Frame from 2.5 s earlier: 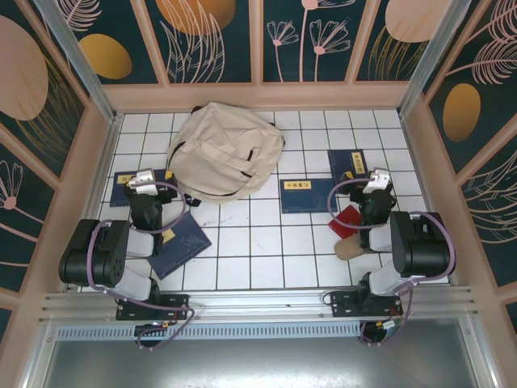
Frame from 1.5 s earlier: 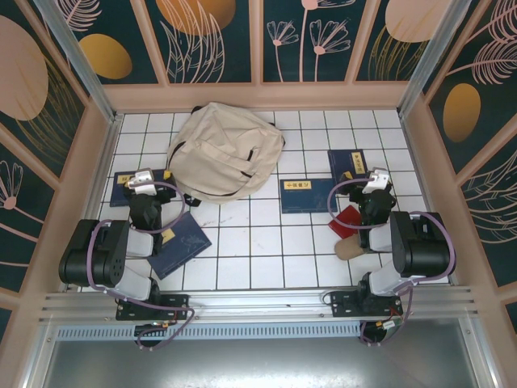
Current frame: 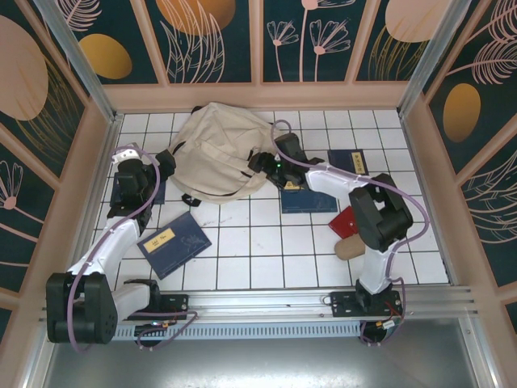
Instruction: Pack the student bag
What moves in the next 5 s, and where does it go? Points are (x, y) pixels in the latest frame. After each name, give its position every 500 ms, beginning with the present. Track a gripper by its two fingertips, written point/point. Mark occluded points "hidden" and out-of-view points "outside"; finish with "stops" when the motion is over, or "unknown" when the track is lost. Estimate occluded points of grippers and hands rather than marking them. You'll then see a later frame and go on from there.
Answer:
beige backpack: (225, 153) (233, 160) (241, 168) (250, 175) (254, 178) (254, 178) (253, 178) (251, 178) stops
teal-blue book with yellow label: (308, 196) (312, 196) (316, 197) (320, 198) (325, 198) stops
navy book with yellow label: (349, 171) (351, 171) (354, 170) (356, 170) stops
robot's left gripper: (139, 167)/(164, 154) (139, 167)/(164, 154) (147, 166)/(171, 154) (176, 156)/(199, 147) (235, 162)/(257, 159) (254, 174)/(269, 172) (234, 167)/(248, 163) (235, 166)/(250, 162) (235, 164)/(249, 160) (231, 158)/(247, 155) (245, 183)/(256, 180)
robot's right gripper: (251, 166)/(266, 176) (239, 189)/(249, 196) (251, 188)/(251, 188) (295, 205)/(296, 206) (303, 179)/(315, 184) (293, 173)/(301, 175) (286, 187)/(293, 182) (287, 188)/(293, 182) (286, 187)/(287, 186) (282, 185)/(282, 185) (281, 192)/(283, 191)

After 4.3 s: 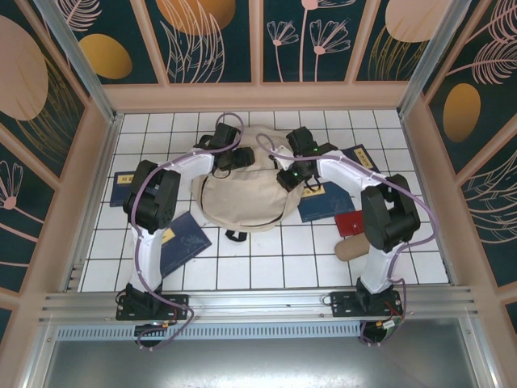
robot's left gripper: (234, 162)/(249, 158) (232, 164)/(245, 161) (252, 191)/(260, 189) (254, 189)/(263, 187) (262, 194)/(273, 194) (270, 202)/(281, 198) (275, 202)/(283, 197) (278, 200)/(285, 195) (279, 196)/(281, 194) (278, 193)/(278, 193) (279, 194)/(282, 191)
robot's right gripper: (281, 182)/(281, 182) (282, 189)/(283, 189) (280, 195)/(284, 193) (278, 190)/(284, 187) (299, 177)/(309, 181) (295, 180)/(304, 186) (292, 185)/(300, 190) stops

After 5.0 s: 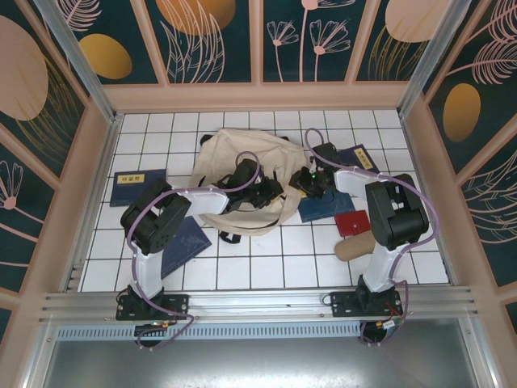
robot's left gripper: (279, 194)/(282, 191) (278, 193)/(282, 190) (278, 192)/(278, 192) (263, 198)/(263, 198) (264, 196)/(265, 196) (269, 195)/(269, 195) (268, 196)/(268, 196) stops
robot's right gripper: (292, 185)/(299, 190) (292, 185)/(299, 190) (292, 184)/(298, 188) (294, 180)/(298, 183) (292, 171)/(302, 176) (277, 193)/(286, 199) (277, 198)/(286, 204) (285, 202)/(286, 202) (284, 198)/(293, 206) (283, 204)/(290, 210) (288, 200)/(288, 201)

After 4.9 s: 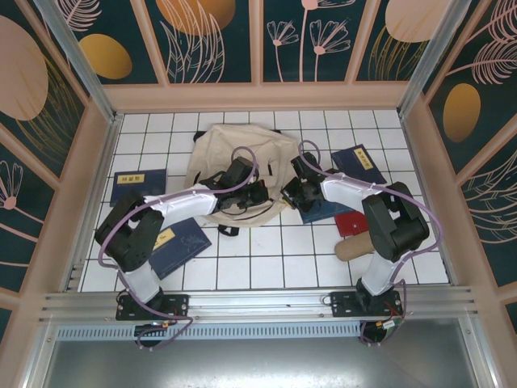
beige backpack: (242, 174) (245, 171) (249, 168) (250, 167) (250, 167) (250, 167) (250, 167) (250, 167) (252, 167) (257, 167) (259, 166)
teal-blue book with yellow label: (323, 200) (327, 198) (332, 196) (334, 195) stops
robot's left gripper: (266, 196)/(266, 196) (251, 196)/(251, 196) (222, 195)/(222, 195) (224, 188)/(224, 188) (228, 186)/(228, 186) (230, 186)/(230, 186) (230, 186)/(231, 186) (224, 184)/(224, 184) (209, 179)/(209, 179) (224, 171)/(224, 171) (238, 168)/(238, 168)
robot's right gripper: (287, 202)/(288, 202) (291, 196)/(291, 196) (302, 185)/(303, 185) (301, 158)/(313, 166) (261, 180)/(270, 193) (249, 182)/(255, 196) (249, 179)/(252, 188) (255, 187)/(256, 189) (268, 192)/(269, 193) (270, 201)/(270, 202) (273, 175)/(282, 182)

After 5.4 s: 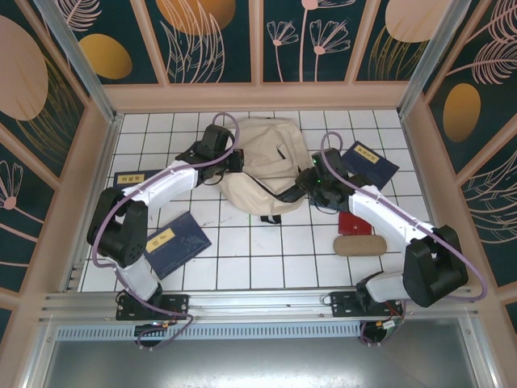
robot's left gripper: (240, 159)/(240, 159) (237, 165)/(238, 165) (239, 166)/(240, 166) (244, 167)/(244, 167) (250, 170)/(250, 170) (249, 167)/(249, 167) (249, 167)/(249, 167) (246, 167)/(246, 167) (236, 173)/(236, 173) (218, 166)/(218, 166) (199, 153)/(200, 153)
robot's right gripper: (301, 181)/(310, 190) (297, 200)/(303, 209) (275, 204)/(281, 213) (299, 193)/(300, 194) (292, 189)/(298, 196) (275, 187)/(281, 197) (267, 180)/(271, 189) (268, 186)/(268, 187) (268, 201)/(268, 201) (270, 204)/(270, 204) (270, 182)/(281, 191)

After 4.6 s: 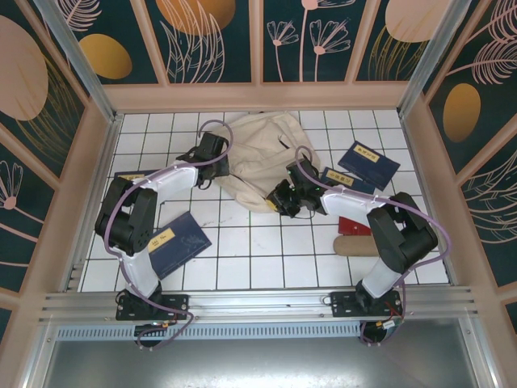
beige backpack: (263, 161) (258, 159) (253, 158) (252, 157) (249, 155) (240, 151) (239, 151) (236, 149) stops
teal-blue book with yellow label: (344, 192) (344, 192) (344, 192) (339, 190) (329, 186) (317, 183) (316, 185) (303, 196) (295, 200) stops
robot's left gripper: (216, 165)/(216, 165) (194, 153)/(202, 151) (197, 144)/(217, 139) (209, 147)/(229, 142) (226, 149)/(245, 144) (272, 162)/(289, 156) (294, 182)/(310, 176) (287, 190)/(298, 186) (278, 194)/(291, 190) (272, 195)/(287, 192) (272, 200)/(286, 197)
robot's right gripper: (269, 202)/(269, 203) (283, 168)/(295, 177) (363, 176)/(377, 190) (365, 195)/(377, 208) (337, 196)/(344, 203) (340, 174)/(353, 185) (334, 177)/(344, 183) (313, 200)/(321, 204) (310, 200)/(318, 204) (311, 201)/(317, 204) (306, 202)/(312, 204)

